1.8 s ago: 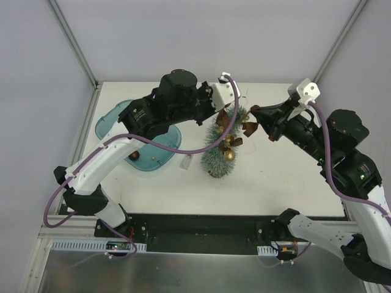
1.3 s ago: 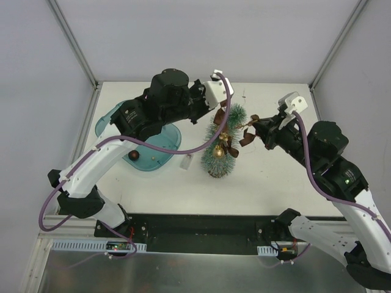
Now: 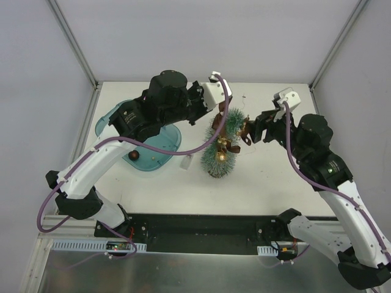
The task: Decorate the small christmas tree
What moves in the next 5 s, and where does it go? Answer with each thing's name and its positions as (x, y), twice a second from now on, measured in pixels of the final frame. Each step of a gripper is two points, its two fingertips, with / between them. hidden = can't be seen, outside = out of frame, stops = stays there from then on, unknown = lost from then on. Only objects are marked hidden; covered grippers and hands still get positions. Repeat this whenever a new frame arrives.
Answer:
left gripper: (218, 119)/(222, 114) (190, 113)/(199, 104) (165, 111)/(177, 99) (150, 121)/(160, 116) (151, 128)/(160, 125) (147, 131)/(157, 129) (131, 145)/(141, 144) (128, 147)/(138, 150) (129, 150)/(138, 157) (128, 151)/(137, 159) (129, 153)/(137, 160)
right gripper: (248, 124)/(254, 143) (251, 121)/(259, 143) (254, 123)/(264, 147) (254, 147)/(262, 167) (235, 179)/(242, 192) (216, 188)/(221, 201) (222, 188)/(228, 203) (230, 188)/(235, 204) (231, 186)/(236, 203) stops

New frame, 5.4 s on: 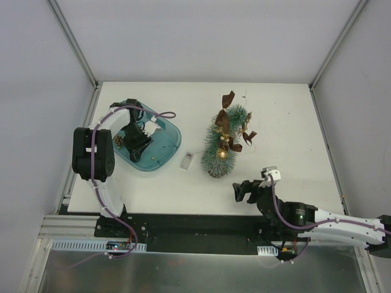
dark brown bauble: (135, 156) hidden (176, 142) (185, 146) (193, 141) (193, 135) (194, 132) (196, 131) (199, 132) (198, 134) (200, 136)
left gripper: (131, 157)/(138, 161) (141, 140)/(152, 140) (161, 141)/(170, 137) (180, 151)/(187, 144) (190, 147)/(195, 138) (190, 141)/(195, 132) (191, 137)/(196, 128) (193, 137)/(198, 127) (196, 139)/(201, 129) stops
right gripper: (233, 184)/(237, 201) (235, 181)/(238, 199) (237, 179)/(240, 197) (240, 177)/(242, 196) (242, 176)/(243, 195) stops

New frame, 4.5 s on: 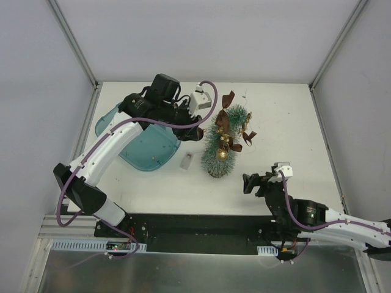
dark brown bauble: (198, 134) (200, 136) (203, 137) (200, 146) (200, 144) (202, 138) (202, 145) (202, 149) stops
left gripper: (195, 140)/(200, 129) (197, 142)/(202, 131) (200, 143)/(205, 133) (196, 151)/(202, 142) (196, 150)/(202, 140) (198, 144)/(203, 134) (199, 150)/(205, 140) (200, 154)/(205, 145) stops

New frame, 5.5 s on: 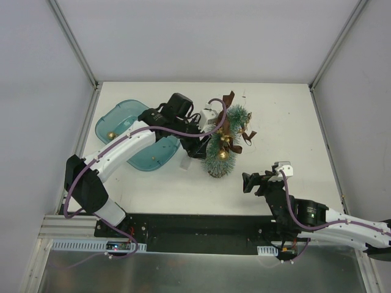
small pine cone: hidden hidden (119, 141) (119, 141) (119, 141) (120, 142) (142, 156) (170, 173) (169, 183) (169, 190) (169, 190)
left gripper: (198, 159)/(208, 146) (184, 156)/(196, 153) (151, 144)/(161, 143) (122, 135)/(132, 138) (115, 136)/(125, 139) (116, 138)/(124, 140) (138, 154)/(147, 155) (166, 172)/(175, 174) (165, 180)/(174, 184) (161, 177)/(173, 182) (148, 162)/(161, 161)
right gripper: (243, 173)/(244, 193) (243, 173)/(244, 193) (245, 171)/(247, 191) (246, 171)/(247, 191) (246, 171)/(248, 191) (246, 171)/(248, 191) (247, 171)/(250, 191) (249, 170)/(252, 191) (249, 169)/(251, 190) (248, 169)/(250, 190) (217, 192)/(226, 209)

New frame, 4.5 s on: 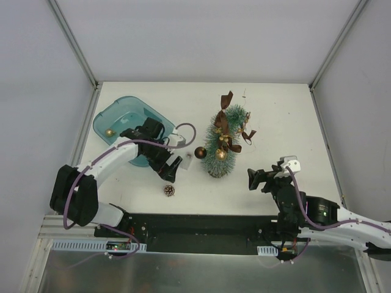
small pine cone: (169, 190) (169, 190) (169, 190) (169, 190) hidden hidden hidden (183, 189) (215, 181) (249, 171) (254, 162)
teal plastic tray: (135, 131) (136, 130) (137, 129) (137, 129) (137, 129) (137, 129) (137, 129) (140, 131) (147, 137) stops
small gold bauble: (109, 132) hidden hidden hidden hidden hidden hidden hidden (133, 123) stops
left gripper: (161, 176)/(173, 182) (147, 161)/(160, 160) (137, 151)/(150, 147) (133, 152)/(145, 146) (128, 153)/(138, 149) (117, 153)/(126, 153) (119, 154)/(128, 154) (118, 152)/(125, 152) (116, 147)/(120, 147) (113, 137)/(117, 137) (120, 128)/(123, 127)
right gripper: (248, 169)/(250, 190) (215, 193)/(225, 211) (176, 204)/(192, 219) (160, 193)/(176, 210) (158, 188)/(173, 205) (160, 186)/(174, 201) (165, 186)/(176, 198) (181, 185)/(186, 195) (215, 178)/(212, 187) (250, 169)/(244, 176) (256, 161)/(248, 167)

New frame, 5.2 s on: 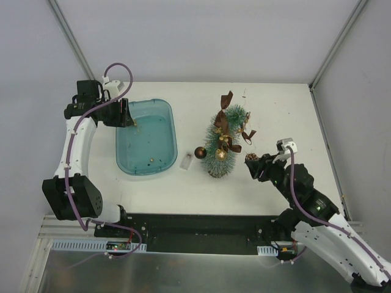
small pine cone: (251, 159) (247, 147) (248, 148) (249, 150) (248, 151) (245, 152) (243, 153) (239, 153) (237, 155) (237, 157) (234, 166)
left gripper: (130, 126)/(134, 124) (132, 126)/(136, 124) (133, 127)/(137, 125) (134, 128)/(138, 126) (134, 129)/(138, 127) (135, 129)/(138, 127) (135, 129)/(139, 127) (135, 129)/(139, 127) (137, 129)/(141, 127) stops
right gripper: (253, 157)/(246, 162) (249, 145)/(243, 150) (250, 146)/(244, 151) (250, 148)/(245, 153) (249, 149)/(243, 154) (246, 151)/(240, 155) (245, 151)/(239, 156) (241, 152)/(236, 157) (239, 153)/(234, 159) (238, 155)/(233, 160) (237, 156)/(233, 160)

